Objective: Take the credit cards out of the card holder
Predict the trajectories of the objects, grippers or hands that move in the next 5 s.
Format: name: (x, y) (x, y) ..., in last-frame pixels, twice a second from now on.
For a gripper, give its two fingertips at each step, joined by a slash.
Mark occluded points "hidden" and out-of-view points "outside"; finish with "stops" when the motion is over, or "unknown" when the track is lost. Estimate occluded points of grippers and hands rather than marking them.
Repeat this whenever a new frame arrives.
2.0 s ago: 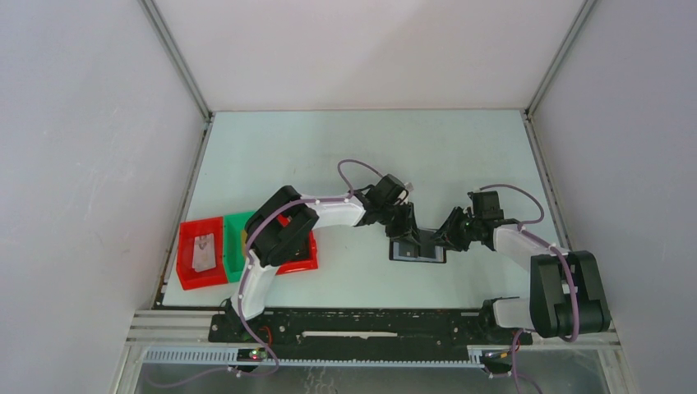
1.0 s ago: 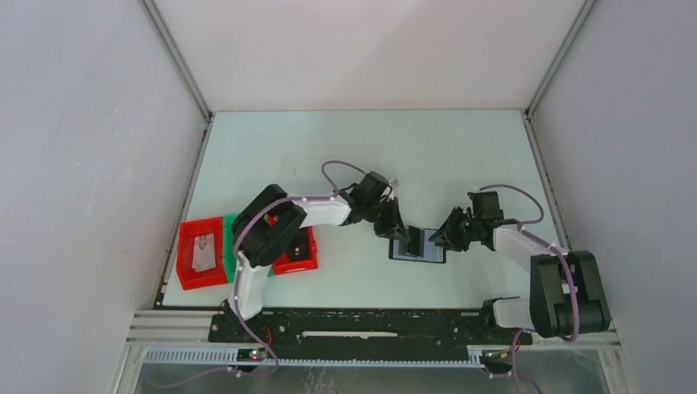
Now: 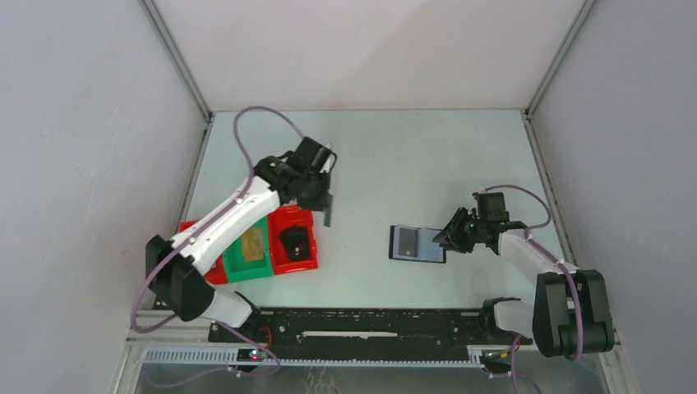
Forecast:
black credit card: (328, 210) (289, 224) (290, 237) stops
robot's left gripper: (326, 209)/(326, 209) (289, 217)/(289, 217) (288, 229)/(288, 229) (280, 230)/(295, 231) (352, 212)/(367, 212) (391, 235)/(406, 235) (397, 237)/(413, 237) (397, 239)/(414, 239) (401, 240)/(417, 240) stops

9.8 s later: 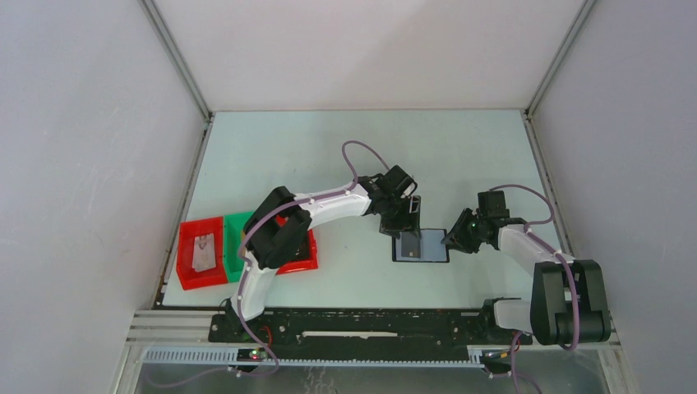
robot's left gripper: (401, 237)/(420, 237) (400, 239)/(419, 240) (403, 241)/(422, 241) (414, 243)/(432, 242) (404, 237)/(424, 238) (401, 236)/(421, 236) (400, 237)/(420, 237) stops

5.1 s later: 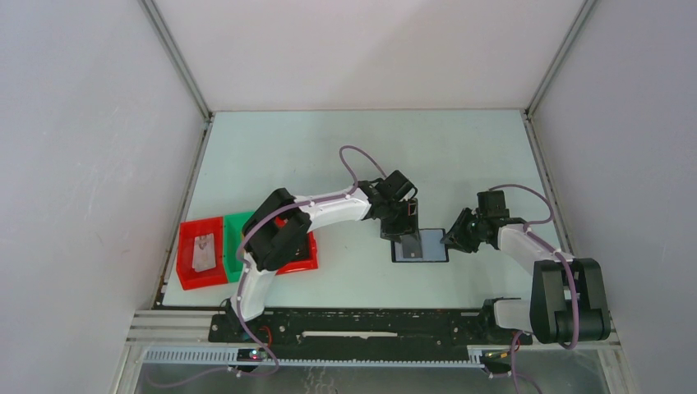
black credit card: (412, 244) (412, 244) (414, 245) (415, 245) (416, 245) (424, 243) stops
robot's left gripper: (401, 241)/(419, 239) (400, 242)/(419, 240) (404, 243)/(423, 240) (407, 242)/(425, 240) (408, 242)/(425, 239) (418, 237)/(434, 234) (436, 242)/(451, 239) (428, 239)/(443, 236) (426, 242)/(441, 238) (415, 247)/(428, 244) (416, 248)/(424, 246)

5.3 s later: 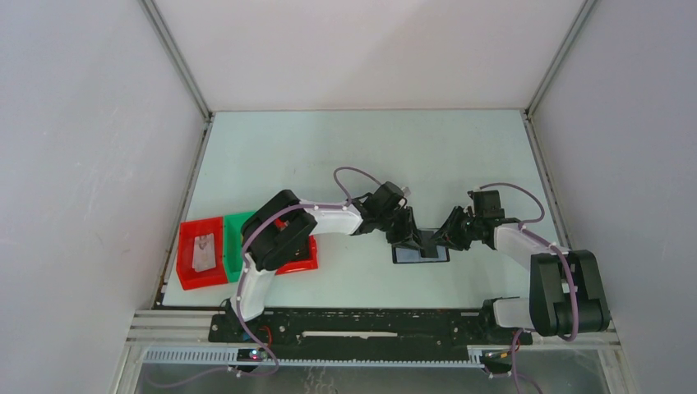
black credit card: (429, 244) (419, 242) (403, 242) (383, 229) (319, 216) (291, 224) (290, 233) (292, 241) stops
robot's left gripper: (419, 247)/(423, 246) (414, 247)/(414, 247) (395, 243)/(395, 243) (379, 232)/(379, 232) (318, 210)/(318, 210) (283, 216)/(283, 216) (291, 229)/(291, 229) (294, 235)/(296, 236) (292, 224)/(306, 224) (305, 202)/(317, 201) (322, 189)/(334, 189)

